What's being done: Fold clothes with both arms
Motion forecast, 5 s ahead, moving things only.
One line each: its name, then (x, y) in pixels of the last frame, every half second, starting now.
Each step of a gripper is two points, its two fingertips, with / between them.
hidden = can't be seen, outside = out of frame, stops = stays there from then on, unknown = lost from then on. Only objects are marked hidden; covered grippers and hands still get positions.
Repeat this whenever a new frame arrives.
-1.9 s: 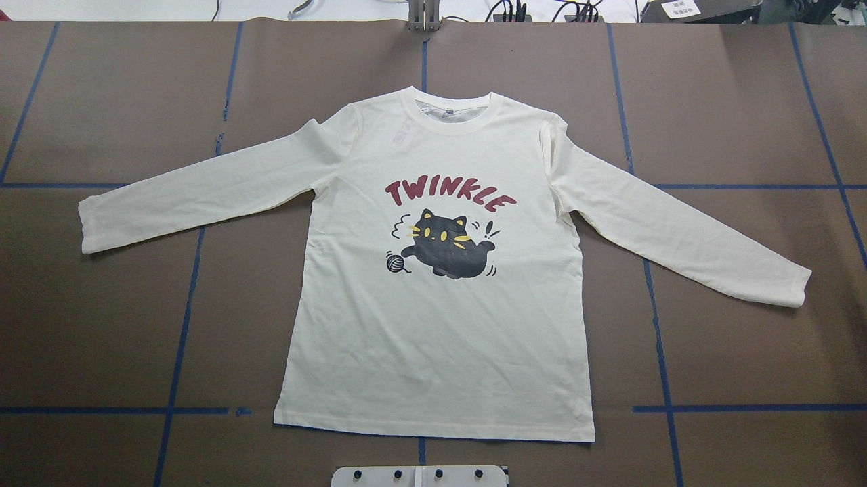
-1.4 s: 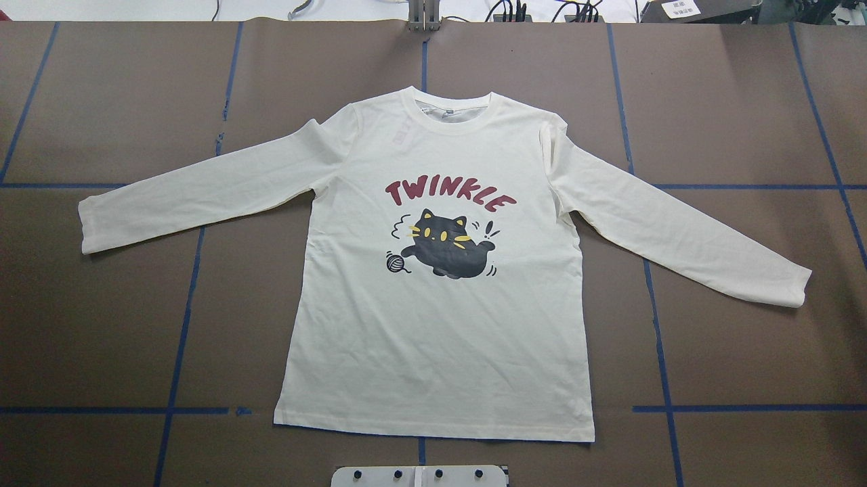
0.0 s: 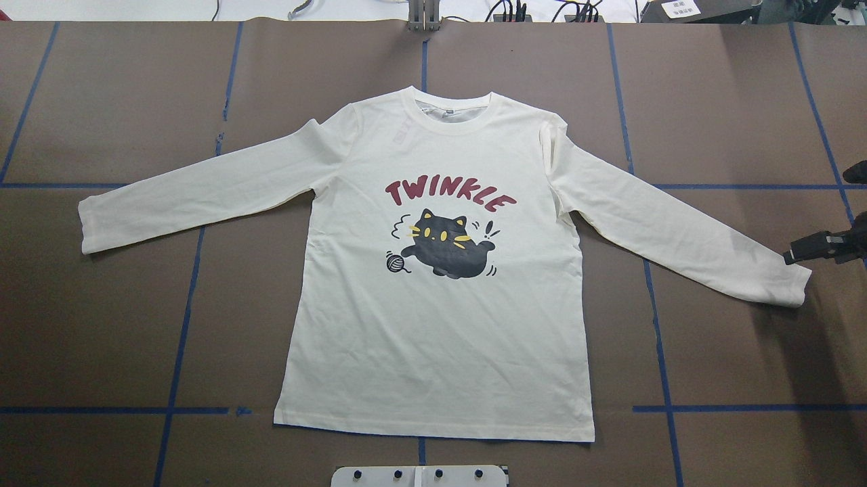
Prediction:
white long-sleeve shirt: (440, 265) (440, 265) (440, 265) (440, 265) (440, 265) (440, 265) (437, 265) (432, 265) (419, 268) stops
robot's right gripper: (788, 265)/(836, 263) (779, 277)/(826, 274) (774, 288)/(821, 284) (775, 294)/(819, 290) (778, 295)/(802, 294) (786, 288)/(788, 288) (751, 250)/(752, 250) (629, 162)/(630, 162) (469, 126)/(470, 126) (376, 199)/(377, 199) (359, 220)/(360, 220)

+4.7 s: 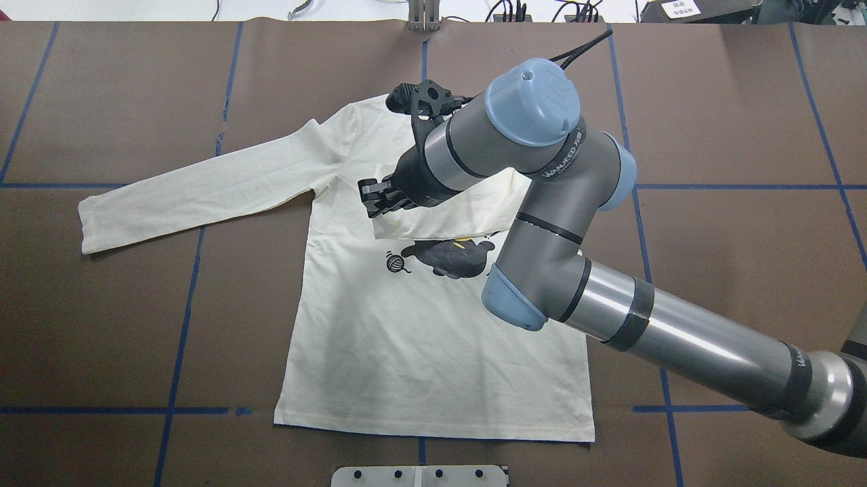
robot's left gripper: outside outside outside outside outside outside outside/(30, 179) (36, 214)/(83, 203) (49, 217)/(96, 207) (58, 216)/(105, 207) (60, 218)/(105, 209)
robot's right gripper: (370, 212)/(372, 212) (344, 220)/(346, 220) (321, 241)/(323, 240) (267, 272)/(310, 263) (300, 249)/(356, 241) (432, 182)/(485, 182) (559, 149)/(611, 145) (639, 137)/(690, 132) stops

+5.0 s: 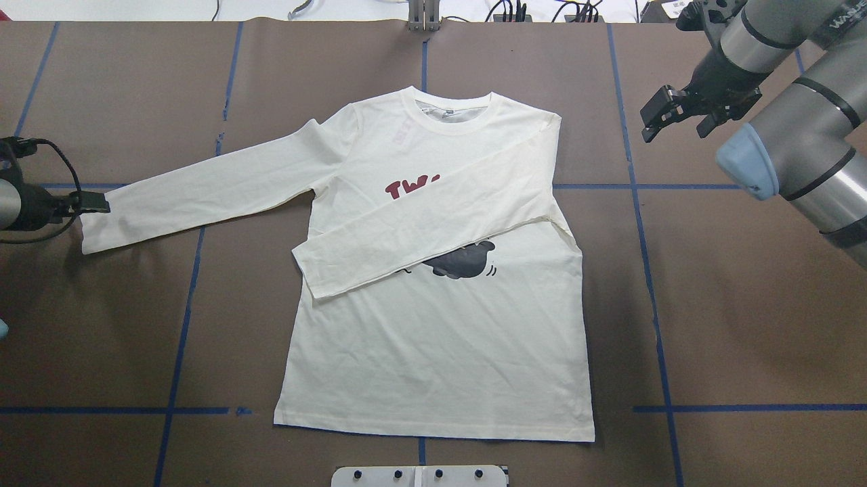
white long-sleeve shirt: (412, 269) (412, 269) (412, 269) (412, 269) (412, 269) (412, 269) (420, 271) (428, 272) (436, 273) stops
robot's left gripper: (60, 218)/(105, 209) (59, 221)/(104, 213) (68, 226)/(107, 219) (77, 225)/(105, 219) (90, 221)/(101, 219) (104, 212)/(105, 212) (160, 175)/(162, 175) (278, 150)/(279, 150) (407, 146)/(409, 146) (494, 198)/(496, 197) (537, 216)/(539, 216)
robot's right gripper: (645, 139)/(696, 134) (644, 138)/(695, 134) (643, 139)/(693, 134) (643, 139)/(693, 134) (643, 139)/(693, 134) (643, 140)/(694, 135) (670, 145)/(720, 141) (721, 168)/(773, 164) (739, 176)/(791, 172) stops

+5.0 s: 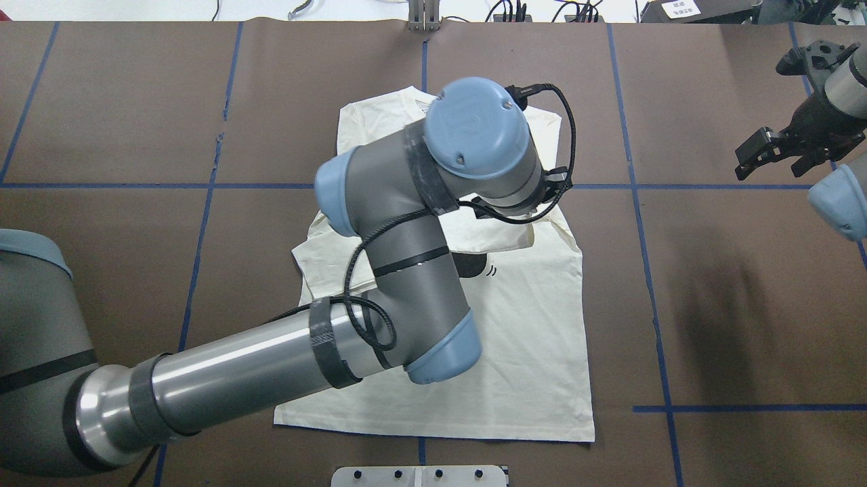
robot's left gripper: (534, 213)/(536, 213) (549, 262)/(582, 253) (517, 257)/(572, 243) (402, 242)/(457, 236) (290, 262)/(345, 263) (249, 275)/(306, 278) (248, 275)/(306, 279) (249, 275)/(306, 278) (251, 275)/(309, 278) (252, 275)/(310, 278) (257, 284)/(314, 284)
robot's right gripper: (739, 176)/(792, 173) (734, 175)/(786, 172) (719, 173)/(772, 170) (644, 212)/(697, 213) (574, 302)/(627, 310) (548, 391)/(600, 400) (560, 408)/(613, 417) (560, 414)/(612, 423) (562, 420)/(604, 427) (576, 427)/(585, 428) (576, 424)/(578, 424)

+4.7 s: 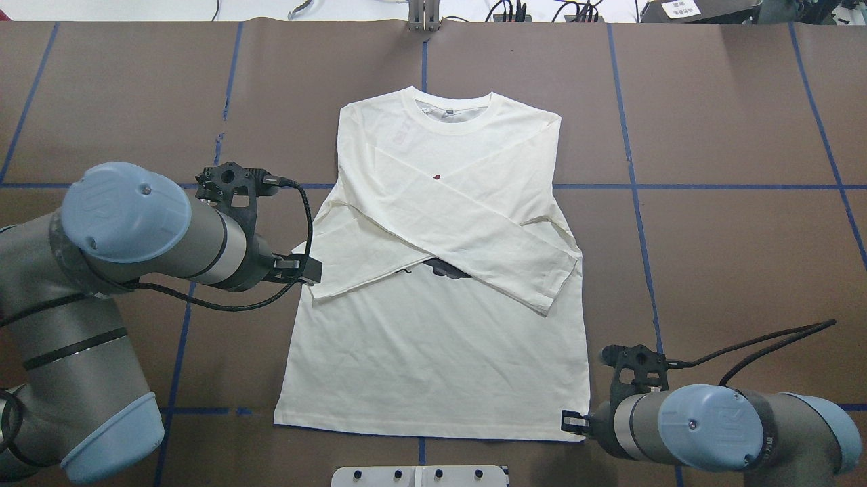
robot's left gripper: (252, 275)/(310, 278) (263, 305)/(321, 298) (281, 371)/(330, 357) (268, 397)/(308, 386) (266, 402)/(303, 392) (268, 403)/(302, 394) (270, 403)/(300, 396) (273, 406)/(298, 399) (273, 407)/(297, 401) (267, 408)/(292, 402) (267, 412)/(291, 406)
robot's right gripper: (580, 427)/(581, 427) (574, 421)/(576, 421) (569, 413)/(571, 413) stops

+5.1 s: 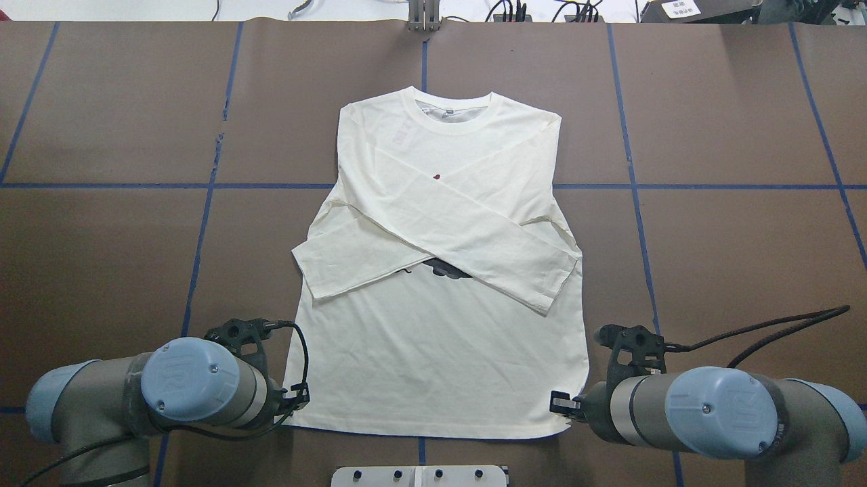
white long-sleeve shirt: (442, 277) (442, 277) (441, 278) (435, 288) (430, 292) (424, 297) (419, 301) (420, 282) (422, 260) (421, 248) (420, 236)
robot's left gripper: (267, 413)/(291, 407) (277, 414)/(286, 411) (283, 413)/(284, 413) (279, 446)/(280, 446) outside outside (254, 411)/(255, 411) (244, 342)/(245, 342) (248, 300)/(249, 300) (260, 215)/(261, 214) (263, 187)/(264, 187)
robot's right gripper: (565, 410)/(566, 410) (565, 409)/(566, 409) (564, 409)/(566, 409) (561, 427)/(563, 427) (586, 461)/(588, 461) (590, 455)/(592, 455) (579, 373)/(580, 374) (576, 281)/(577, 281) (585, 236)/(586, 236) (568, 191)/(570, 192) (564, 171)/(566, 172)

